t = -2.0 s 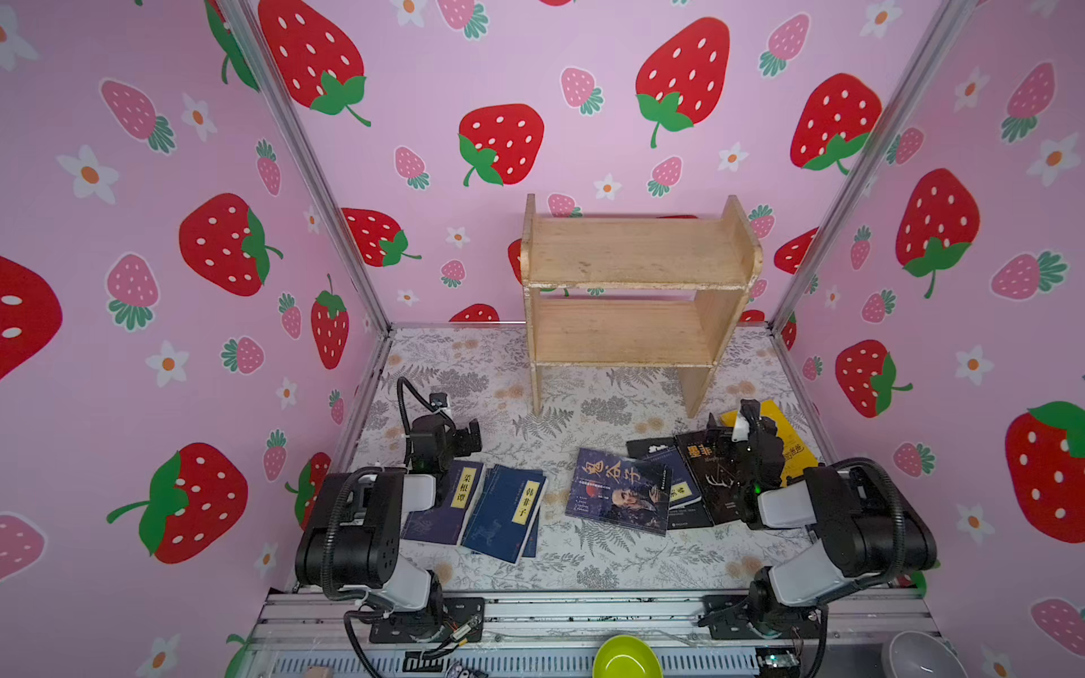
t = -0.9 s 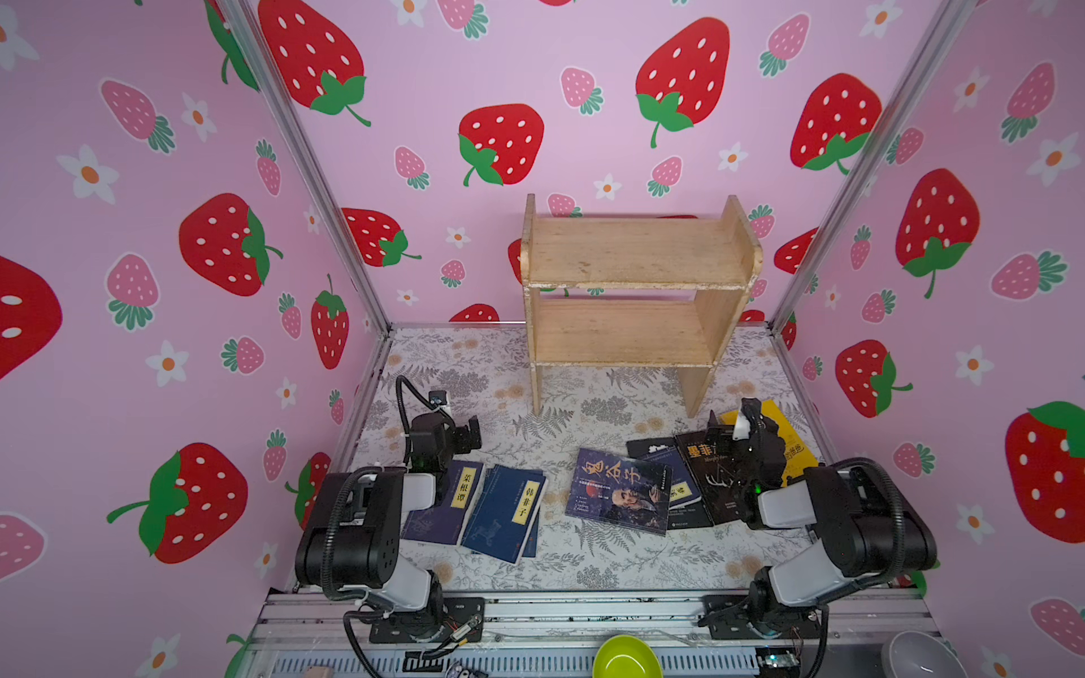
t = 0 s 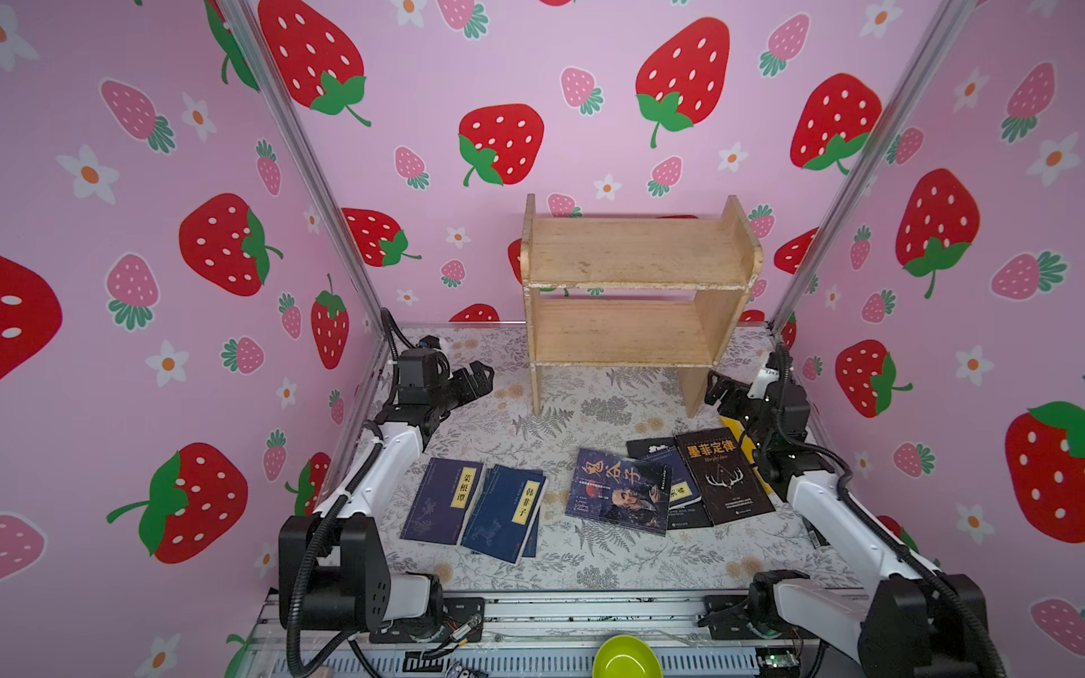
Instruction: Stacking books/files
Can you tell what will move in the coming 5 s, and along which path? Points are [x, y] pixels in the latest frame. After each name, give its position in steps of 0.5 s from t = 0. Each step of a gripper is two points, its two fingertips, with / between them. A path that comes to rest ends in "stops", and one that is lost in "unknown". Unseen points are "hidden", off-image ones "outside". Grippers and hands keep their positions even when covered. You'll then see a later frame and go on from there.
robot's left gripper: [460, 387]/[493, 371] [542, 428]/[579, 413] [541, 461]/[578, 444] [526, 485]/[560, 458] [556, 513]/[585, 483] [598, 524]/[620, 490] [606, 520]/[622, 488] [601, 498]/[619, 478] [596, 495]/[614, 477] [585, 498]/[604, 476] [593, 501]/[613, 476]
robot's right gripper: [710, 373]/[748, 386] [642, 391]/[670, 400] [655, 400]/[686, 406] [653, 434]/[693, 438] [640, 446]/[678, 442] [630, 457]/[661, 451] [632, 483]/[656, 478] [630, 486]/[650, 483] [635, 450]/[661, 446] [636, 458]/[659, 455] [634, 464]/[648, 462]

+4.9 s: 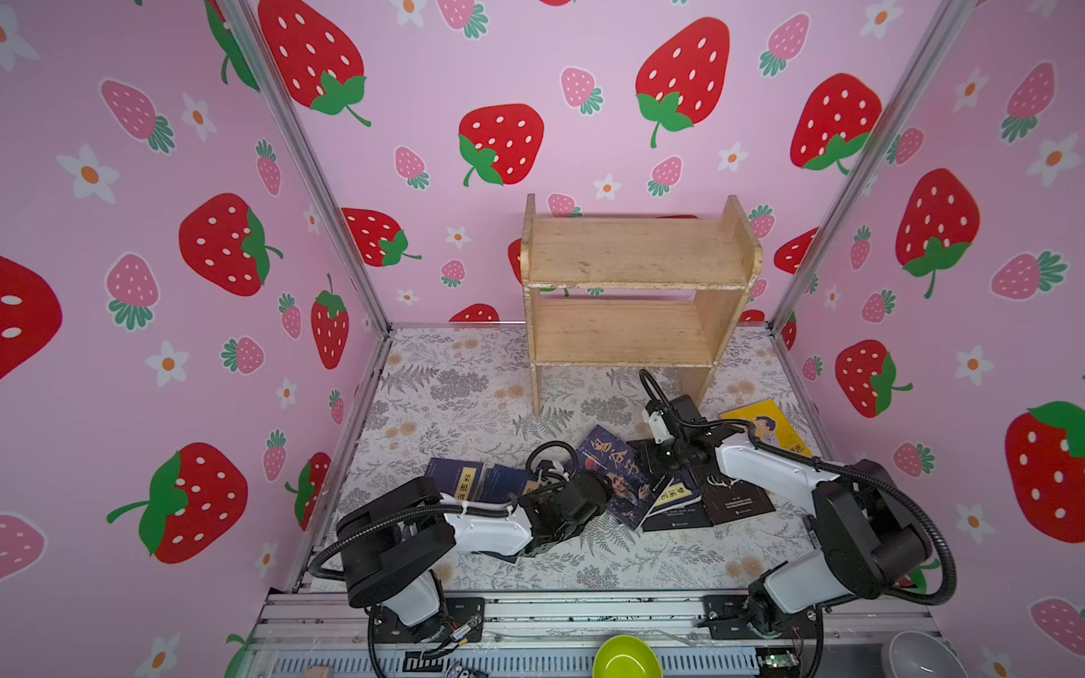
purple book with portrait cover: [617, 475] [612, 475] [606, 466] [596, 442] [580, 347] [614, 234] [626, 211] [618, 192] [625, 211] [622, 232] [613, 248]
robot's left gripper: [587, 506]/[608, 480] [594, 494]/[612, 477] [598, 480]/[601, 477] [585, 463]/[590, 461] [563, 361]/[568, 359] [605, 261]/[610, 257] [621, 229]/[626, 225] [616, 197]/[619, 191] [632, 240]/[636, 236] [625, 259]/[630, 253] [617, 279]/[629, 263]
robot's right gripper: [635, 462]/[650, 460] [630, 464]/[643, 463] [627, 465]/[640, 464] [619, 410]/[642, 411] [685, 315]/[714, 323] [730, 273]/[753, 286] [719, 267]/[747, 280] [714, 265]/[746, 278] [718, 267]/[751, 281] [691, 259]/[727, 275] [674, 253]/[707, 268]

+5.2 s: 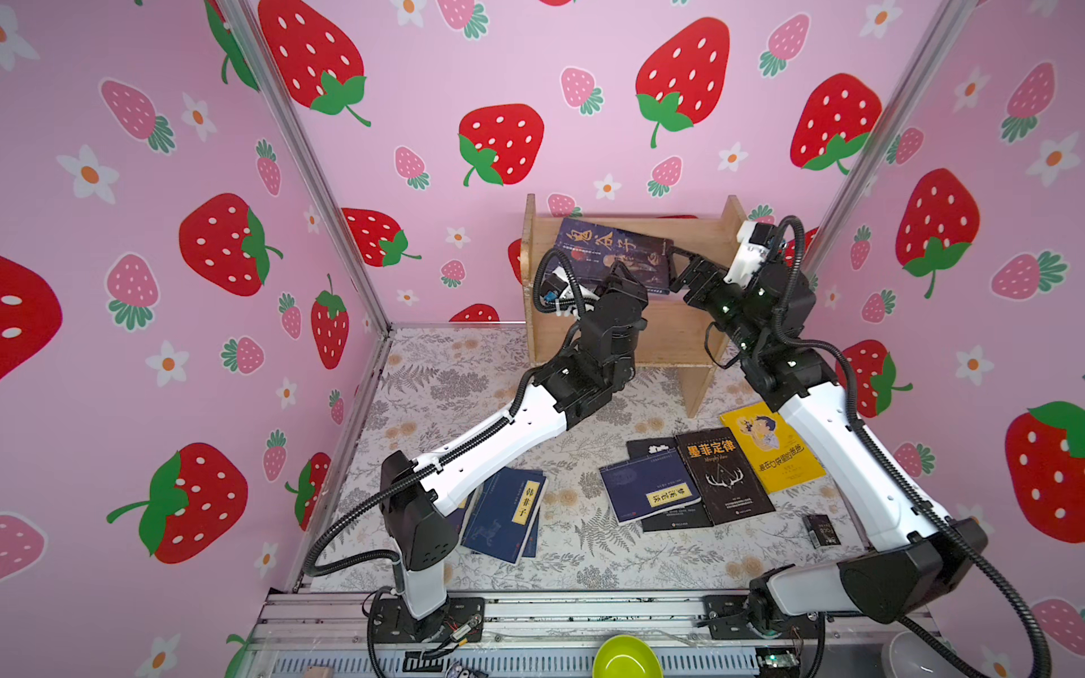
purple book with portrait cover: [612, 258] [609, 258] [609, 258] [606, 256] [599, 253] [591, 250] stops
robot's left gripper: [605, 284]/[620, 262] [557, 303]/[584, 271] [445, 301]/[494, 275] [488, 292]/[532, 294] [519, 300]/[552, 307] [514, 297]/[548, 304] [511, 299]/[546, 305] [504, 312]/[539, 319] [540, 382]/[578, 385] [614, 460]/[651, 474] [616, 451]/[649, 468]
robot's right gripper: [670, 249]/[701, 263] [669, 248]/[700, 261] [668, 246]/[708, 261] [622, 259]/[667, 269] [612, 246]/[658, 252] [609, 230]/[651, 232] [629, 249]/[674, 246] [669, 278]/[717, 278] [703, 374]/[749, 389] [689, 463]/[727, 487] [674, 484]/[701, 512]

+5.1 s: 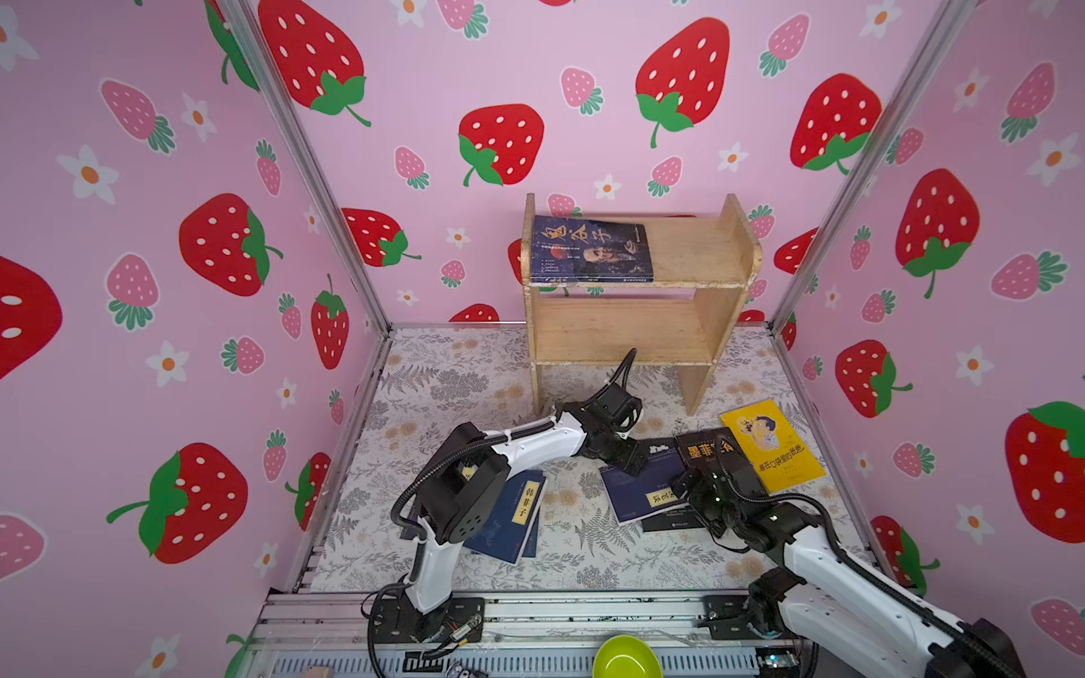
navy book with yellow label: [649, 485] [640, 488] [639, 486] [644, 481] [649, 477] [645, 466] [625, 420] [598, 354] [600, 344] [598, 336] [594, 333]
robot's left gripper: [613, 452]/[646, 468] [618, 463]/[647, 474] [625, 461]/[645, 462] [631, 448]/[644, 446] [637, 455]/[646, 452] [637, 456]/[640, 455] [601, 399]/[604, 398] [584, 345]/[587, 343] [584, 336]/[586, 334] [580, 327]/[582, 325] [578, 326]/[579, 323]
robot's right gripper: [672, 481]/[697, 509] [656, 459]/[679, 485] [643, 446]/[666, 468] [640, 438]/[663, 457] [636, 433]/[658, 451] [643, 424]/[664, 444] [663, 379]/[677, 398] [654, 375]/[657, 392] [632, 374]/[633, 391] [626, 362]/[625, 377] [625, 353]/[622, 362]

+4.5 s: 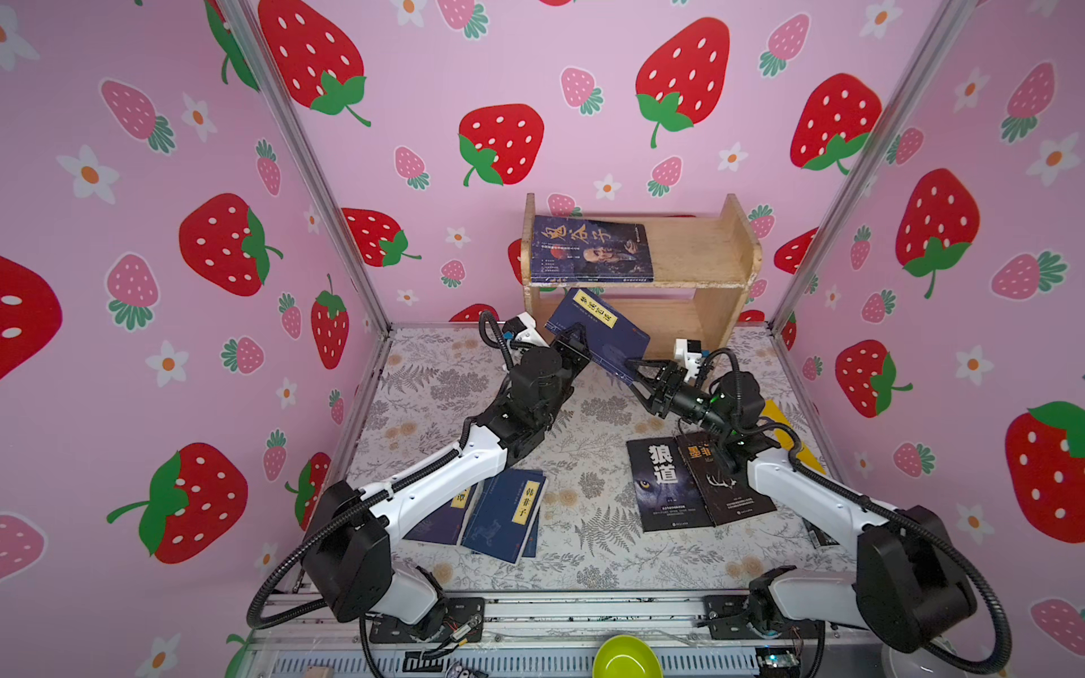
robot's left gripper: [580, 327]/[582, 325] [578, 326]/[579, 323] [555, 341]/[569, 318] [478, 366]/[500, 340] [475, 374]/[497, 348] [473, 377]/[494, 350] [478, 379]/[497, 352] stops
robot's right gripper: [626, 362]/[625, 377] [625, 353]/[622, 362] [629, 341]/[629, 345] [627, 342]/[628, 345] [628, 338]/[629, 341] [621, 329]/[623, 331] [625, 332]/[626, 334] [618, 332]/[619, 334] [614, 333]/[619, 339] [610, 328]/[623, 340] [610, 324]/[632, 337]

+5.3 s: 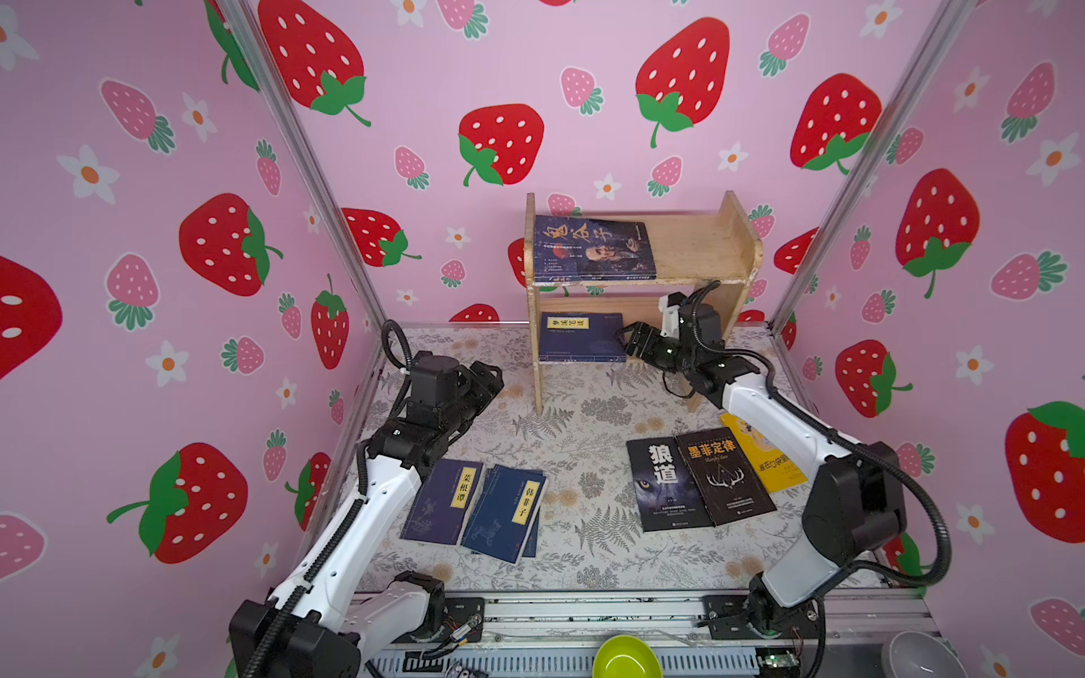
blue book with yellow label: [504, 512] [504, 512] [504, 512] [505, 512] [513, 510] [520, 502] [536, 478] [570, 429] [586, 411] [586, 394] [583, 375]
robot's left gripper: [477, 397]/[499, 371] [464, 464]/[493, 435] [475, 507]/[506, 481] [473, 512]/[503, 486] [483, 515]/[513, 489] [491, 509]/[521, 483] [490, 472]/[521, 446] [535, 425]/[563, 413] [557, 407]/[580, 399] [574, 380]/[580, 378] [572, 367]/[574, 366]
robot's right gripper: [618, 332]/[641, 344] [616, 391]/[642, 399] [561, 463]/[587, 465] [542, 495]/[565, 496] [538, 493]/[551, 494] [544, 480]/[547, 481] [555, 461]/[557, 461] [591, 406]/[593, 406] [614, 387]/[615, 387] [619, 371]/[620, 372] [621, 350]/[631, 360]

